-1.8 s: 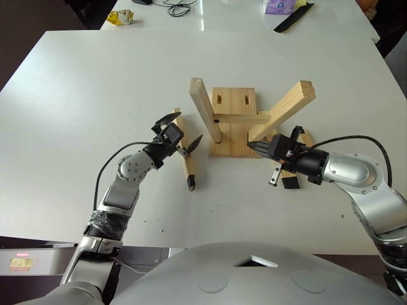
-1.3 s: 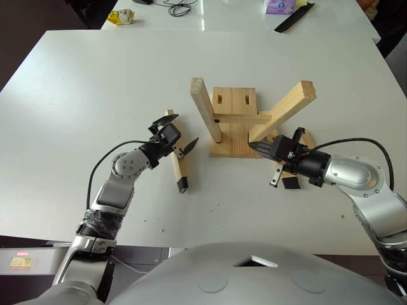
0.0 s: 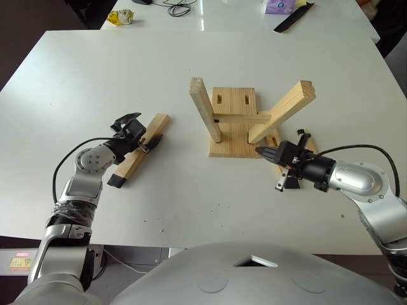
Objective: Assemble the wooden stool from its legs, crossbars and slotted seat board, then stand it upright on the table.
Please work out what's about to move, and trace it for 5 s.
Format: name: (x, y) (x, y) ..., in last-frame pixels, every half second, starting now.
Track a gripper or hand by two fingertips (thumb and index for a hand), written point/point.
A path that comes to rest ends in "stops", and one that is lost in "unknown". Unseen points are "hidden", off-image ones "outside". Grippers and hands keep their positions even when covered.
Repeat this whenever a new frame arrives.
wooden stool seat with two legs attached: (244, 117) (244, 117) (244, 117) (244, 117) (244, 117) (244, 117) (243, 117) (240, 116) (236, 116) (233, 117) (231, 121)
slotted wooden leg with black tip: (139, 150) (131, 148) stops
slotted wooden leg with black tip: (278, 150) (278, 150) (286, 147) (294, 143) (296, 143) (299, 142) stops
left gripper: (141, 113)/(163, 134) (130, 109)/(153, 130) (139, 99)/(162, 120) (155, 88)/(177, 110) (179, 84)/(196, 106) (203, 81)/(215, 101) (221, 79)/(229, 99) (214, 87)/(221, 108) (207, 94)/(213, 116) (200, 96)/(207, 118) (194, 89)/(202, 110)
right gripper: (256, 148)/(255, 150) (266, 160)/(265, 162) (272, 155)/(272, 157) (275, 149)/(275, 151) (269, 154)/(268, 156) (262, 159)/(262, 161) (257, 161)/(256, 163) (257, 153)/(257, 155) (258, 145)/(257, 147) (259, 142)/(258, 144) (259, 147)/(259, 149)

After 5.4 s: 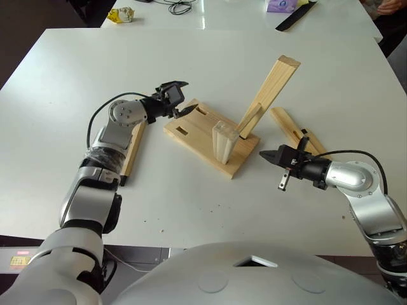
wooden stool seat with two legs attached: (229, 123) (229, 123) (226, 125) (224, 126) (226, 127) (228, 128) (243, 118) (247, 116) (243, 117) (238, 117) (233, 118)
left gripper: (189, 83)/(198, 104) (190, 88)/(199, 108) (183, 94)/(193, 113) (177, 99)/(187, 118) (178, 101)/(189, 120) (182, 102)/(192, 121) (192, 110)/(200, 130) (196, 128)/(203, 149) (200, 145)/(207, 166) (199, 142)/(205, 163) (193, 128)/(197, 149)
right gripper: (260, 151)/(259, 153) (244, 175)/(243, 177) (241, 173)/(240, 175) (243, 165)/(242, 167) (242, 171)/(242, 178) (237, 180)/(235, 188) (248, 164)/(246, 171) (258, 152)/(255, 159) (263, 144)/(260, 150) (262, 139)/(259, 145) (256, 137)/(254, 142)
human hand on the right: (378, 7)/(379, 11) (378, 13)/(377, 18) (377, 16)/(375, 22) (376, 11)/(375, 17) (377, 11)/(374, 22) (379, 8)/(377, 15) (378, 9)/(376, 16) (375, 7)/(373, 14) (369, 7)/(369, 14) (366, 7)/(368, 14) (365, 6)/(368, 13)

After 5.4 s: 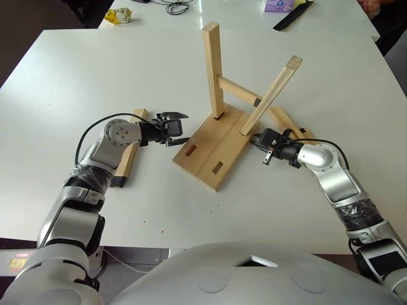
wooden stool seat with two legs attached: (229, 119) (225, 125) (223, 127) (220, 127) stops
left gripper: (189, 117)/(191, 138) (197, 127)/(201, 150) (192, 123)/(200, 144) (184, 116)/(196, 135) (177, 112)/(192, 129) (175, 114)/(191, 131) (175, 116)/(191, 132) (176, 118)/(191, 134) (172, 117)/(188, 133) (169, 116)/(185, 132) (165, 113)/(183, 128)
right gripper: (252, 135)/(250, 140) (251, 136)/(248, 142) (274, 134)/(271, 140) (303, 133)/(299, 138) (320, 133)/(315, 140) (320, 137)/(313, 147) (322, 138)/(312, 150) (324, 140)/(312, 154) (327, 145)/(314, 157) (328, 149)/(316, 160) (327, 149)/(317, 157)

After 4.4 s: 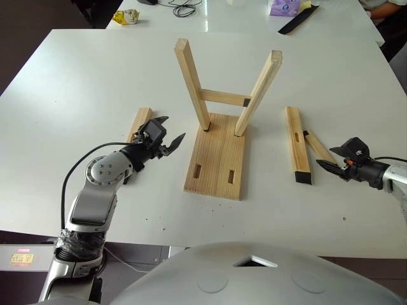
short wooden crossbar with black tip: (321, 151) (320, 149) (321, 143) (331, 120) (326, 67) (266, 83) (248, 97) (240, 111) (238, 112) (235, 113) (234, 110)
left gripper: (169, 117)/(186, 133) (166, 113)/(183, 129) (158, 106)/(177, 121) (132, 85)/(154, 97) (137, 57)/(159, 69) (217, 76)/(232, 97) (236, 83)/(247, 105) (239, 87)/(248, 107) (242, 92)/(249, 110) (243, 95)/(247, 108) (242, 91)/(245, 101)
right gripper: (329, 149)/(315, 160) (327, 149)/(316, 157) (328, 144)/(319, 151) (338, 123)/(328, 129) (334, 74)/(325, 82) (278, 90)/(274, 101) (261, 101)/(258, 115) (253, 112)/(251, 128) (252, 112)/(249, 128) (249, 112)/(248, 129) (248, 109)/(246, 125)

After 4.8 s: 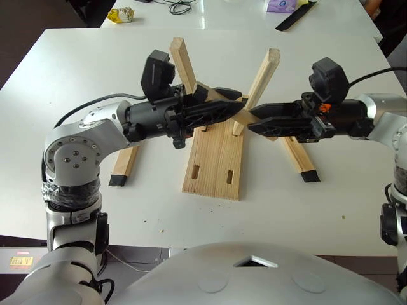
slotted wooden leg with black tip: (130, 147) (130, 147) (130, 147) (130, 147) (130, 147) (130, 147) (130, 147) (130, 147) (130, 151) (138, 160) (148, 160)
short wooden crossbar with black tip: (235, 112) (233, 106) (201, 97) (135, 111) (113, 111) (120, 128) (121, 132) (118, 128) (116, 140) (122, 144) (132, 144)
left gripper: (242, 93)/(245, 104) (242, 86)/(245, 97) (214, 79)/(217, 90) (148, 101)/(151, 115) (125, 103)/(127, 116) (131, 121)/(133, 134) (132, 125)/(134, 138) (129, 121)/(130, 133) (127, 133)/(128, 146) (132, 137)/(134, 149) (142, 135)/(144, 146)
right gripper: (249, 111)/(247, 127) (247, 107)/(245, 123) (251, 120)/(245, 144) (271, 135)/(260, 162) (278, 135)/(262, 159) (279, 142)/(264, 166) (277, 146)/(262, 170) (275, 150)/(261, 173) (277, 152)/(263, 177) (280, 148)/(266, 173) (281, 147)/(267, 171)

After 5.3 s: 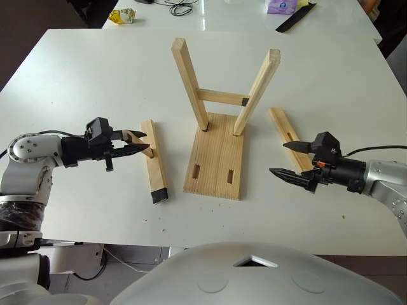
slotted wooden leg with black tip: (155, 161) (158, 161) (162, 159) (163, 160) (163, 161) (163, 161) (163, 161) (163, 161) (163, 161) (162, 161) (160, 162)
short wooden crossbar with black tip: (137, 144) (143, 144) (148, 143) (152, 143) (154, 143) (152, 143) (149, 144) (148, 144) (148, 144) (146, 146) (143, 147)
left gripper: (147, 135)/(150, 146) (153, 135)/(156, 146) (157, 133)/(161, 144) (157, 136)/(166, 154) (156, 137)/(169, 161) (157, 134)/(166, 155) (152, 124)/(160, 144) (152, 93)/(162, 112) (154, 80)/(164, 98) (151, 74)/(162, 91) (147, 69)/(159, 86)
right gripper: (283, 144)/(269, 168) (280, 142)/(267, 167) (280, 143)/(267, 169) (278, 145)/(266, 170) (277, 145)/(265, 170) (278, 144)/(266, 169) (279, 143)/(267, 168) (278, 139)/(267, 166) (276, 139)/(265, 166) (274, 140)/(264, 167) (271, 140)/(262, 167)

